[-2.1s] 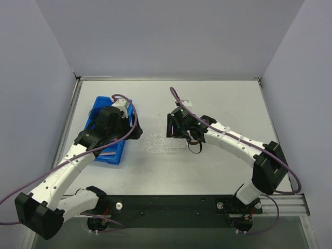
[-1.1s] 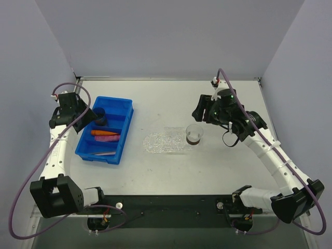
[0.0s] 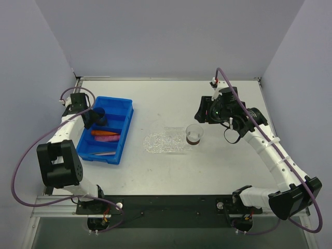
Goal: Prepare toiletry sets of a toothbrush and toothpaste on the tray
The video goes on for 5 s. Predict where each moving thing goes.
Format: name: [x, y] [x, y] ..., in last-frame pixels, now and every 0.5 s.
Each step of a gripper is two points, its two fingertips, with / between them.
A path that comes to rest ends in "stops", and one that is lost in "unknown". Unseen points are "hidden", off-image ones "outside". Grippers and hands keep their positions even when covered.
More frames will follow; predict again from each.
dark smoky cup with brown band: [100, 117] [101, 117] [99, 116] [108, 113] [134, 118] [151, 134] [160, 138] [164, 136] [164, 136] [164, 135] [166, 133]
robot's left gripper: [92, 124]/[96, 119] [93, 121]/[94, 121] [91, 119]/[92, 119] [90, 114]/[91, 113] [127, 117]/[128, 117] [145, 128]/[145, 128] [154, 132]/[155, 132] [159, 130]/[159, 130] [159, 129]/[159, 130] [159, 124]/[164, 125] [158, 123]/[167, 124]
robot's right gripper: [196, 117]/[205, 116] [195, 115]/[204, 115] [195, 114]/[204, 114] [194, 112]/[203, 111] [176, 117]/[187, 114] [163, 126]/[173, 124] [161, 130]/[170, 128] [165, 131]/[169, 129] [167, 129]/[170, 128] [169, 128]/[171, 128] [172, 127]/[174, 127]

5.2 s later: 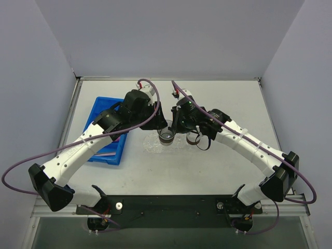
dark smoky cup with brown band: [166, 133] [167, 131] [168, 130] [169, 129] [164, 131] [152, 125] [150, 129] [150, 133] [151, 134] [152, 136] [153, 139]
robot's left gripper: [157, 124]/[167, 124] [157, 131]/[167, 131] [157, 131]/[165, 131] [161, 131]/[161, 131] [157, 132]/[157, 132] [145, 127]/[145, 127] [139, 132]/[139, 132] [143, 133]/[143, 133] [144, 133]/[144, 133] [144, 136]/[144, 136] [145, 137]/[145, 137]
robot's right gripper: [172, 126]/[174, 126] [174, 126]/[176, 125] [173, 125]/[176, 125] [175, 126]/[177, 126] [171, 125]/[177, 123] [176, 117]/[190, 115] [191, 117]/[205, 117] stops

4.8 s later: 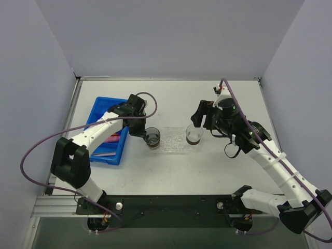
robot's left gripper: [145, 137]/[145, 137] [146, 137]/[146, 137] [145, 136]/[147, 136] [143, 134]/[149, 134] [139, 132]/[150, 132] [136, 123]/[148, 123] [117, 126]/[126, 122] [99, 137]/[103, 131] [100, 135]/[103, 130] stops

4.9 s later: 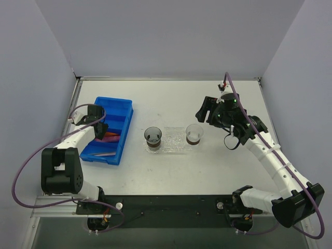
orange toothpaste tube: [105, 133] [105, 133] [105, 133] [107, 132] [111, 126] [115, 120] [124, 113] [143, 109] [142, 106] [144, 109] [147, 111]
robot's left gripper: [102, 135]/[104, 130] [102, 136]/[104, 132] [103, 135]/[104, 133] [103, 134]/[103, 134] [99, 129]/[99, 129] [94, 124]/[94, 124] [121, 113]/[121, 113] [140, 110]/[140, 110] [139, 107]/[139, 107] [142, 111]/[142, 111] [146, 113]/[146, 113]
robot's right gripper: [197, 115]/[210, 117] [197, 114]/[210, 116] [197, 114]/[210, 116] [198, 114]/[210, 116] [197, 113]/[210, 116] [193, 106]/[204, 110] [171, 112]/[180, 117] [163, 112]/[170, 118] [162, 112]/[168, 118] [159, 111]/[164, 117] [158, 115]/[160, 117]

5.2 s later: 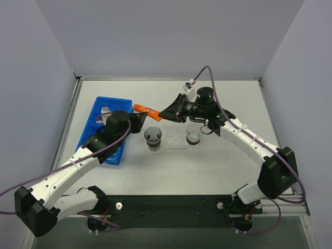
orange toothpaste tube: [148, 112] [152, 110] [169, 110] [175, 124] [174, 135] [172, 144] [173, 139] [174, 133] stops
robot's left gripper: [146, 113]/[146, 113] [149, 118]/[151, 107] [139, 121]/[148, 113] [159, 117]/[168, 127] [170, 131]/[175, 145] [175, 146]/[176, 149] [175, 138]/[177, 141] [179, 132]/[181, 134] stops
robot's right gripper: [159, 115]/[160, 116] [161, 113]/[162, 114] [180, 111]/[181, 111] [186, 124]/[187, 124] [182, 136]/[183, 136] [182, 138]/[182, 138] [183, 132]/[189, 133] [182, 122]/[188, 123] [180, 118]/[184, 119] [176, 121]/[179, 121] [175, 121]/[178, 122]

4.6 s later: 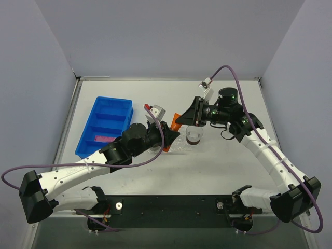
orange toothpaste tube: [173, 133] [172, 133] [172, 131] [179, 128] [182, 126] [179, 124] [178, 123] [178, 125] [178, 126] stops
robot's left gripper: [177, 131]/[179, 132] [177, 131]/[179, 132] [174, 129]/[181, 133] [155, 122]/[168, 125] [139, 124]/[153, 125] stops
robot's right gripper: [176, 121]/[178, 122] [175, 121]/[178, 121] [176, 120]/[177, 120] [183, 117]/[185, 117] [182, 120]/[183, 119] [178, 117]/[179, 116] [177, 119]/[179, 118] [177, 119]/[178, 118] [177, 121]/[179, 120] stops

